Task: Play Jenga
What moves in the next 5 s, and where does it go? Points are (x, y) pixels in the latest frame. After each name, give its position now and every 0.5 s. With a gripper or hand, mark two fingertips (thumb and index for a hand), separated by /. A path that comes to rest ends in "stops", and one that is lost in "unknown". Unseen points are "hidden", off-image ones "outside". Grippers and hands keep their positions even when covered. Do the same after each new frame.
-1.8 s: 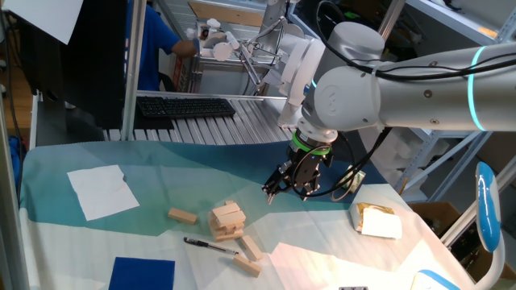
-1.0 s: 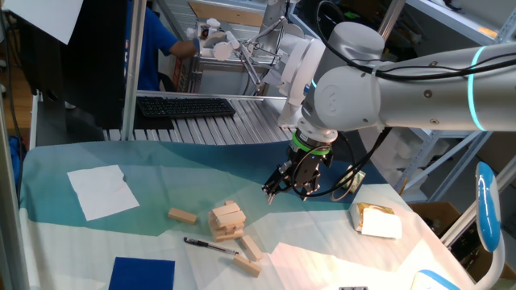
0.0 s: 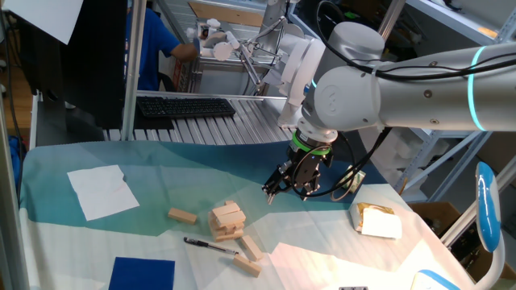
hand on the right: (208, 35)/(223, 35) (208, 35)/(223, 35) (207, 35)/(222, 34) (206, 34)/(221, 33) (205, 33)/(220, 32) (203, 32)/(218, 31) (201, 31)/(215, 30) (199, 30)/(214, 29) stops
gripper: (268, 203)/(300, 199) (269, 203)/(297, 202) (277, 203)/(289, 205) (283, 204)/(283, 204) (277, 202)/(277, 202) (267, 193)/(267, 193) (262, 188)/(262, 188) (257, 180)/(257, 180) (258, 179)/(258, 179) (257, 174)/(257, 174) (257, 173)/(257, 173)

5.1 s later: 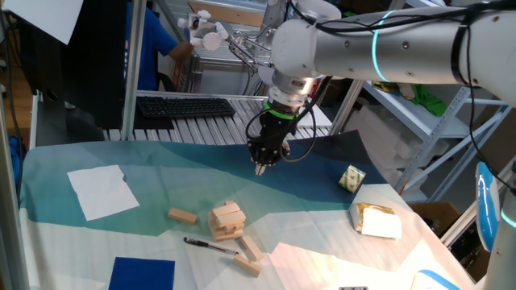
hand on the right: (198, 26)/(213, 25) (198, 27)/(213, 26) (202, 15)/(218, 14) (210, 4)/(226, 2) (215, 2)/(229, 1) (220, 3)/(235, 1) (221, 4)/(237, 2) (221, 5)/(237, 2) (217, 4)/(233, 2) (215, 5)/(230, 3) (213, 7)/(228, 5)
gripper: (257, 173)/(257, 173) (258, 174)/(258, 174) (258, 174)/(258, 174) (258, 174)/(258, 174) (258, 174)/(258, 174) (258, 174)/(258, 174) (257, 174)/(257, 174) (257, 173)/(257, 173) (250, 172)/(250, 172) (245, 172)/(245, 172) (237, 176)/(237, 176)

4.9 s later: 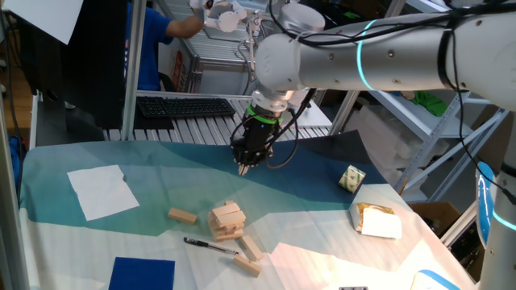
hand on the right: (213, 6)/(228, 5) (211, 9)/(227, 8) (210, 12)/(225, 10) (209, 13)/(224, 12) (208, 14)/(223, 13) (207, 16)/(222, 15) (206, 18)/(222, 18) stops
gripper: (238, 174)/(238, 174) (233, 179)/(233, 179) (233, 180)/(233, 180) (234, 183)/(234, 183) (229, 185)/(235, 186) (226, 188)/(233, 189) (226, 191)/(233, 192) (225, 191)/(233, 193) (222, 193)/(235, 195) stops

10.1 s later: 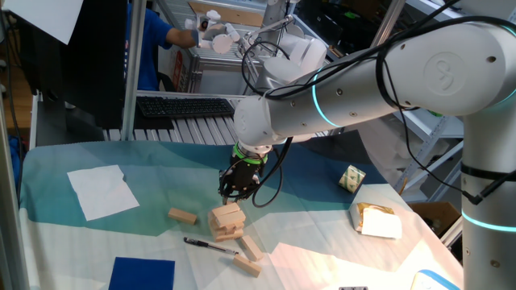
wooden Jenga block: (235, 211) (235, 211) (236, 211) (236, 210) (237, 210) (238, 210) (241, 210) (248, 209) (255, 207) (259, 206) (263, 205)
hand on the right: (207, 27)/(223, 26) (207, 27)/(223, 26) (208, 27)/(223, 26) (208, 27)/(223, 26) (208, 27)/(223, 26) (209, 27)/(224, 26) (210, 27)/(226, 26) (214, 28)/(230, 27) (219, 29)/(235, 28) (221, 30)/(237, 28) (223, 30)/(239, 28)
gripper: (224, 203)/(232, 205) (225, 203)/(233, 205) (225, 203)/(233, 205) (226, 203)/(233, 205) (226, 203)/(234, 204) (227, 203)/(235, 204) (228, 203)/(236, 204) (232, 202)/(240, 203) (240, 201)/(247, 202) (248, 200)/(255, 201) (251, 199)/(258, 199)

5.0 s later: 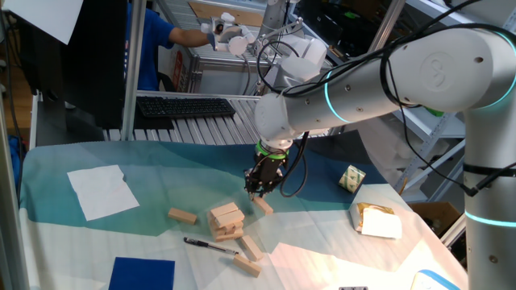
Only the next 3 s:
hand on the right: (223, 30)/(239, 28) (223, 30)/(239, 28) (222, 29)/(238, 27) (221, 25)/(238, 23) (221, 21)/(238, 19) (226, 12)/(243, 10) (226, 12)/(243, 10)
hand on the left: outside outside outside outside outside (145, 81)/(147, 87) (207, 98)/(214, 105)
gripper: (251, 199)/(258, 199) (249, 199)/(260, 199) (246, 198)/(263, 199) (246, 197)/(260, 197) (254, 193)/(254, 193) (262, 183)/(262, 183) (263, 180)/(263, 180)

